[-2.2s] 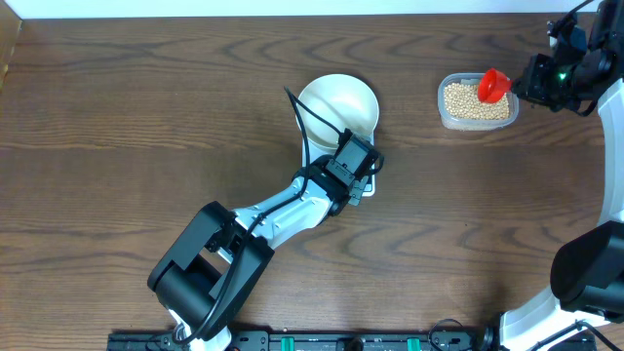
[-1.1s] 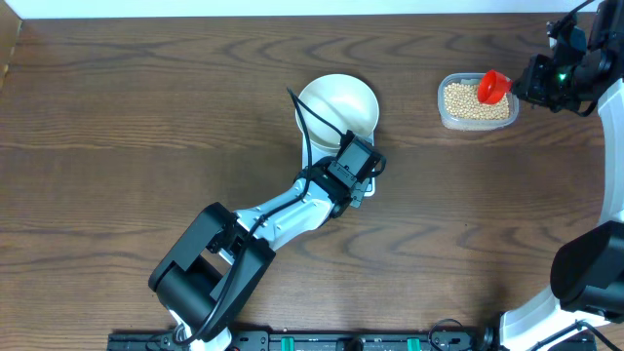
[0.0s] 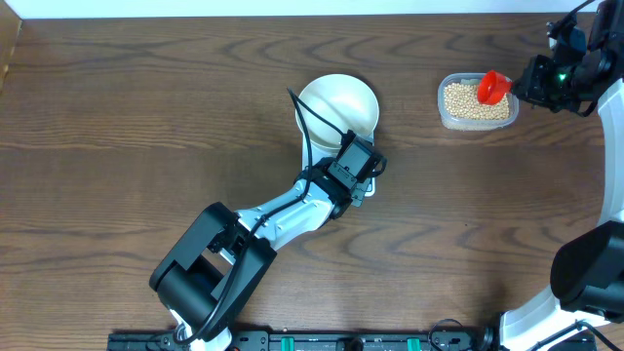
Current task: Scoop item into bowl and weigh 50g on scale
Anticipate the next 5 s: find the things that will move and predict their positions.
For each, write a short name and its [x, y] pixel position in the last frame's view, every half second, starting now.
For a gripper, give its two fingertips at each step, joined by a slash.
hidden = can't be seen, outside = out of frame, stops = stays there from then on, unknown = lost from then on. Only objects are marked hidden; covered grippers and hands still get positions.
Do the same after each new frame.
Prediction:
red measuring scoop: [495, 88] [495, 88] [495, 88] [495, 88] [496, 87] [501, 67] [502, 63] [501, 65] [463, 77] [490, 86] [520, 91]
robot's left gripper: [345, 174]/[346, 174] [342, 175]/[344, 176] [344, 173]/[345, 174] [336, 181]/[337, 182] [326, 169]/[327, 170] [199, 126]/[201, 126] [98, 153]/[132, 123] [88, 161]/[124, 125] stops
robot's right gripper: [516, 87]/[516, 87] [516, 87]/[516, 87] [516, 88]/[516, 88] [516, 88]/[516, 88] [516, 88]/[516, 88] [520, 69]/[520, 69] [526, 53]/[526, 53] [520, 70]/[520, 70] [477, 77]/[477, 77] [505, 69]/[505, 69] [522, 80]/[522, 80]

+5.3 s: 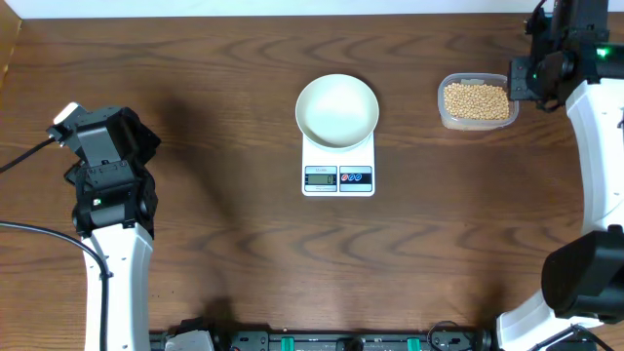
red measuring scoop: [525, 90] [494, 93] [498, 98] [493, 99] [485, 101] [482, 101] [482, 101] [478, 100] [483, 100] [489, 93] [493, 77]
robot's right gripper: [525, 81]/[525, 81] [509, 92]/[509, 92] [514, 95]/[514, 95] [505, 101]/[505, 101] [493, 104]/[493, 104] [497, 106]/[497, 106] [498, 111]/[498, 111] [497, 111]/[497, 111] [511, 111]/[511, 111] [517, 106]/[517, 106] [525, 96]/[525, 96]

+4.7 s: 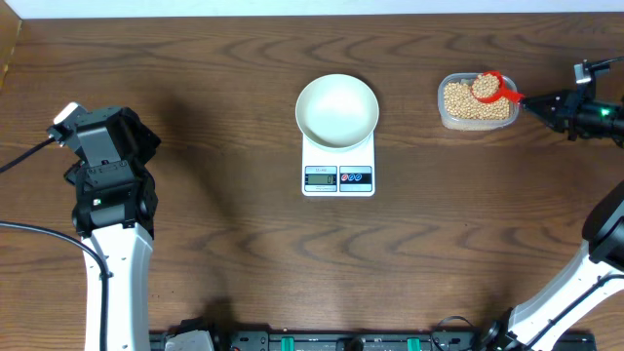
red measuring scoop: [492, 89] [493, 69] [458, 61] [408, 72] [354, 89] [347, 96] [341, 104] [343, 108] [344, 98] [342, 93] hidden
robot's right gripper: [524, 103]/[524, 103] [527, 90]/[527, 90] [496, 81]/[496, 81] [424, 85]/[424, 85] [389, 93]/[389, 93] [369, 105]/[369, 105] [368, 107]/[368, 107] [361, 113]/[361, 113] [359, 109]/[359, 109] [354, 106]/[354, 106] [352, 102]/[352, 102]

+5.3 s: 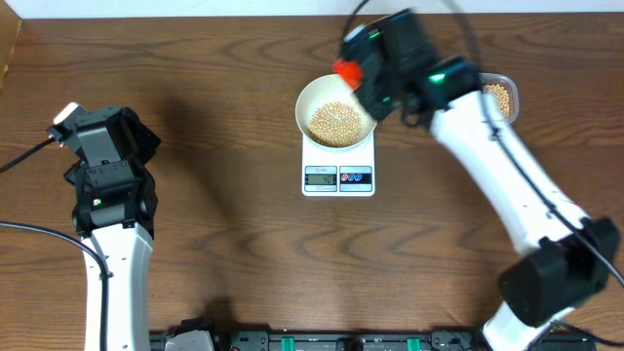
red measuring scoop: [348, 72] [429, 43] [505, 58] [503, 75] [490, 86] [477, 96] [474, 96] [487, 90] [474, 77] [426, 65] [380, 67]
robot's right gripper: [369, 84]/[369, 84] [462, 58]/[462, 58] [526, 71]/[526, 71] [518, 86]/[518, 86] [509, 97]/[509, 97] [486, 101]/[486, 101] [491, 102]/[491, 102] [515, 99]/[515, 99] [509, 85]/[509, 85] [470, 73]/[470, 73] [405, 78]/[405, 78]

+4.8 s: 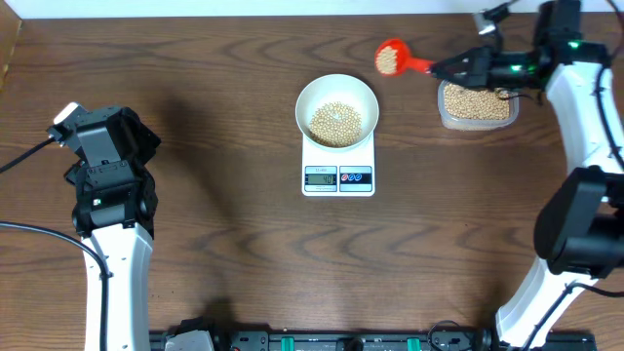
red measuring scoop: [397, 59] [356, 81] [343, 91] [345, 93] [346, 94] [345, 92] [343, 96] stops
robot's right gripper: [430, 71]/[430, 71] [388, 86]/[388, 86] [370, 94]/[370, 94] [367, 99]/[367, 99] [368, 100]/[368, 100] [375, 94]/[375, 94] [366, 101]/[366, 101] stops

